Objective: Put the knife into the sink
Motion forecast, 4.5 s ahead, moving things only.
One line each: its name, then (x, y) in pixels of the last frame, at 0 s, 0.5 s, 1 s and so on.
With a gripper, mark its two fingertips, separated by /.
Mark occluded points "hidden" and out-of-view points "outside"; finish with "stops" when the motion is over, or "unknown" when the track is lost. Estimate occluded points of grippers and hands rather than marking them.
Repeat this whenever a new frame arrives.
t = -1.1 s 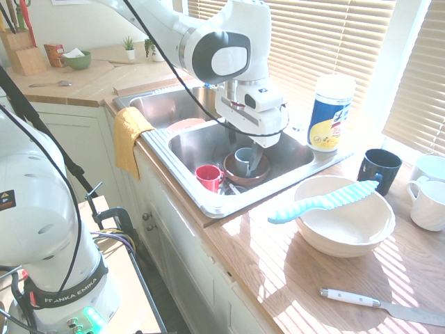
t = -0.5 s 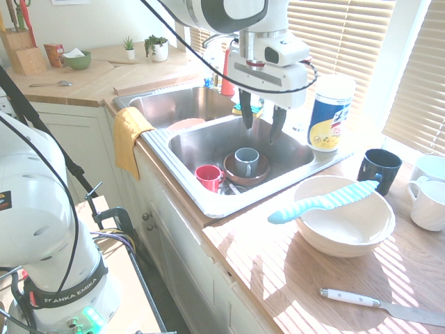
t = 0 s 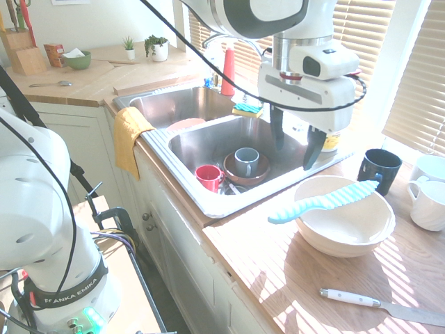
light blue plastic knife: (325, 201) (325, 201) (325, 201) (325, 201) (325, 202) (322, 179) (267, 122) (260, 146) (254, 169) (250, 185)
gripper: (309, 165)/(282, 146) (326, 208)/(299, 182) (327, 222)/(301, 195) (322, 217)/(304, 199) (315, 213)/(307, 206) (312, 185)/(308, 181) (260, 130)/(256, 128) (245, 154)/(241, 152) (243, 182)/(239, 180) (242, 196)/(238, 194)

